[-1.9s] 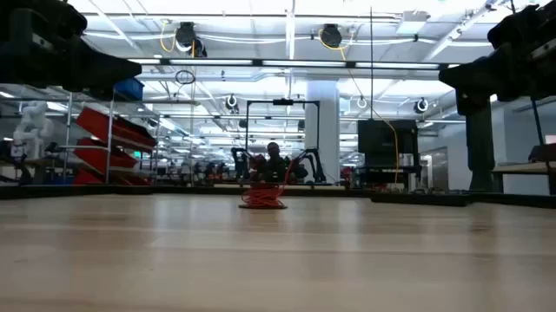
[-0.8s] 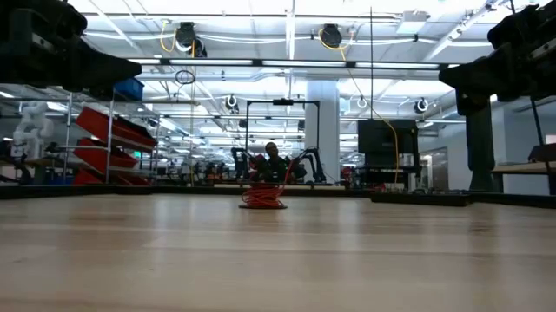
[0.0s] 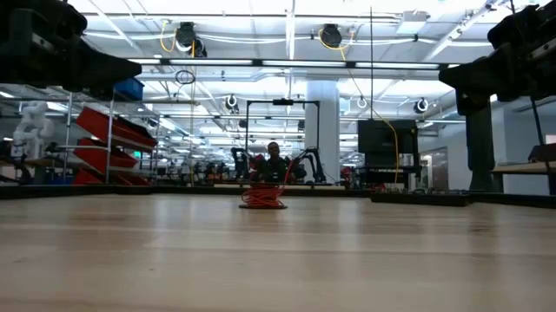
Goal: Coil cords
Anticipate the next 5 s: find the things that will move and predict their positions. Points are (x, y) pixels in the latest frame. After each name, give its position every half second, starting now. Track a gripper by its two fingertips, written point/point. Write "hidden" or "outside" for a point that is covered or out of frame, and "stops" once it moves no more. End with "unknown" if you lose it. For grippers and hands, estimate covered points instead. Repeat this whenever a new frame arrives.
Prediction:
robot's left gripper: (140, 72)/(140, 72) (140, 72)/(140, 72) (140, 72)/(140, 72) (140, 72)/(140, 72) (140, 72)/(140, 72) (140, 72)/(140, 72) (140, 72)/(140, 72) (140, 72)/(140, 72) (140, 72)/(140, 72) (140, 72)/(140, 72) (138, 23)/(138, 23)

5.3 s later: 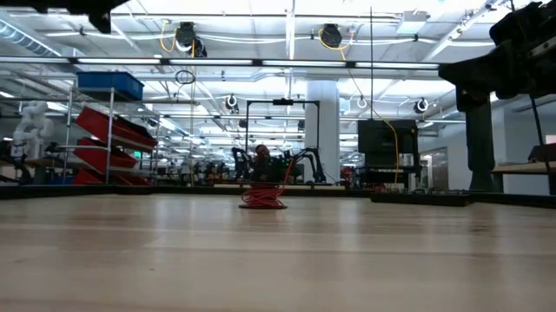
robot's left gripper: outside (166, 7)/(166, 6) (172, 13)/(172, 13) (178, 44)/(177, 42) (197, 71)/(196, 69) (208, 82)/(206, 80) (218, 110)/(212, 111) (239, 133)/(233, 142) (248, 155)/(241, 167) (247, 162)/(239, 176) (251, 167)/(242, 181)
robot's right gripper: (439, 71)/(439, 71) (435, 49)/(435, 49) (407, 27)/(407, 27) (381, 41)/(381, 41) (368, 60)/(368, 60) (358, 37)/(358, 37) (359, 55)/(359, 55) (352, 56)/(352, 56) (353, 59)/(353, 59) stops

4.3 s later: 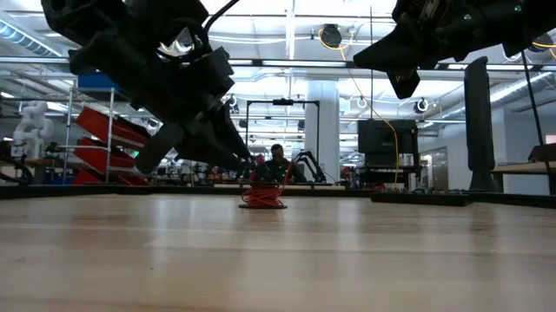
black spool: (263, 196) (264, 196) (265, 196) (267, 196) (268, 196) (269, 196) (275, 194) (280, 184) (289, 171) (297, 144) (299, 106)
red cord: (263, 196) (264, 196) (265, 196) (267, 196) (268, 195) (270, 195) (276, 193) (278, 183) (282, 171) (287, 145) (289, 109)
robot's left gripper: (248, 157)/(240, 170) (250, 164)/(242, 179) (249, 171)/(239, 186) (252, 176)/(241, 191) (261, 173)/(251, 189) (262, 175)/(251, 191) (268, 179)/(265, 185) (270, 168)/(270, 168) (285, 150)/(285, 150) (290, 129)/(290, 129) (285, 87)/(285, 87)
robot's right gripper: (354, 60)/(354, 60) (354, 60)/(354, 60) (354, 60)/(354, 60) (354, 60)/(354, 60) (354, 60)/(354, 60) (354, 60)/(354, 60) (354, 61)/(354, 61) (354, 59)/(354, 59) (330, 91)/(330, 92) (321, 106)/(320, 103) (311, 92)/(311, 90)

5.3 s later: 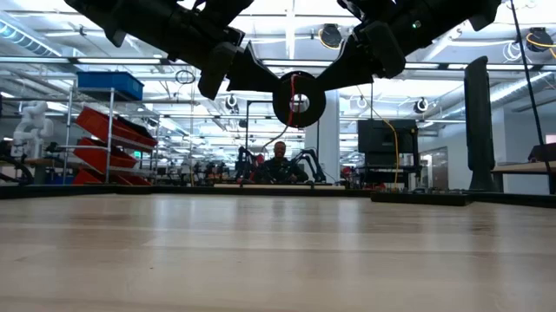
black spool: (299, 100) (298, 100) (299, 102) (302, 100) (303, 99) (303, 94) (304, 86) (304, 78) stops
red cord: (291, 106) (294, 107) (286, 125) (282, 135) (283, 134) (284, 130) (286, 124) (288, 117) stops
robot's left gripper: (285, 89)/(285, 89) (284, 92)/(284, 92) (284, 91)/(284, 91) (286, 92)/(286, 92) (288, 88)/(288, 88) (289, 84)/(289, 85) (253, 51)/(253, 49) (249, 81)/(250, 78) (267, 74)/(268, 77) (269, 87)/(271, 90) (273, 83)/(273, 83)
robot's right gripper: (309, 88)/(309, 87) (306, 89)/(306, 89) (321, 66)/(320, 67) (320, 77)/(319, 77) (315, 80)/(314, 81) (315, 83)/(315, 83) (315, 83)/(315, 83) (318, 68)/(318, 68) stops

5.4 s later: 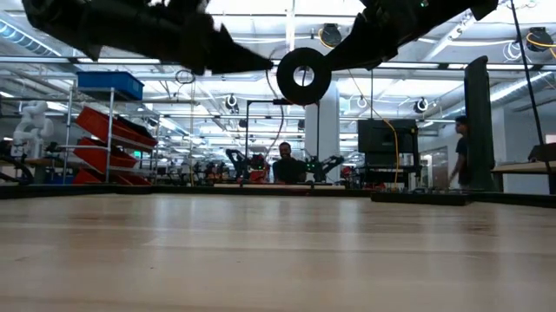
black spool: (304, 76) (300, 71) (303, 59) (311, 44) (316, 40) (314, 61) (303, 69) (296, 45) (297, 38) (297, 33) (298, 29)
red cord: (283, 110) (293, 81) (292, 86) (284, 115) (270, 115) (263, 74) (275, 53) (284, 79) (281, 112) (281, 125) (282, 134)
robot's left gripper: (272, 62)/(272, 62) (282, 14)/(282, 14) (307, 45)/(307, 45) (284, 112)/(284, 112) (227, 106)/(227, 106) (207, 24)/(207, 24) outside (278, 22)/(278, 22) (237, 44)/(236, 35) (226, 11)/(230, 1) outside
robot's right gripper: (318, 68)/(318, 68) (314, 61)/(314, 61) (316, 60)/(316, 60) (318, 47)/(318, 47) (337, 31)/(337, 31) (328, 60)/(328, 60) (318, 60)/(318, 60) (313, 39)/(313, 39) (314, 35)/(314, 35) (313, 33)/(313, 33) (311, 23)/(311, 23)

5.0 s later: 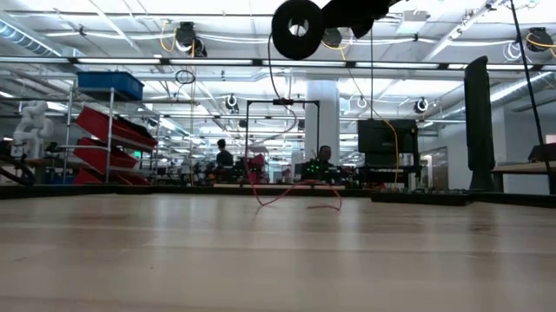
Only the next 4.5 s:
black spool: (298, 29) (296, 27) (295, 25) (295, 24) (296, 24) (296, 15) (297, 9) (297, 9) (304, 11) (308, 8)
red cord: (282, 134) (283, 134) (282, 133) (280, 132) (278, 129) (278, 125) (278, 123) (280, 123) (285, 124) (286, 120)
robot's left gripper: outside outside (287, 6)/(292, 1) (289, 11)/(290, 10) (288, 11)/(288, 11) outside outside outside outside outside
robot's right gripper: (311, 23)/(311, 23) (309, 20)/(309, 20) (308, 17)/(308, 17) (307, 16)/(307, 16) (306, 10)/(305, 12) (311, 0)/(309, 8) outside (309, 0)/(309, 0) (316, 3)/(316, 3) (319, 1)/(319, 1)

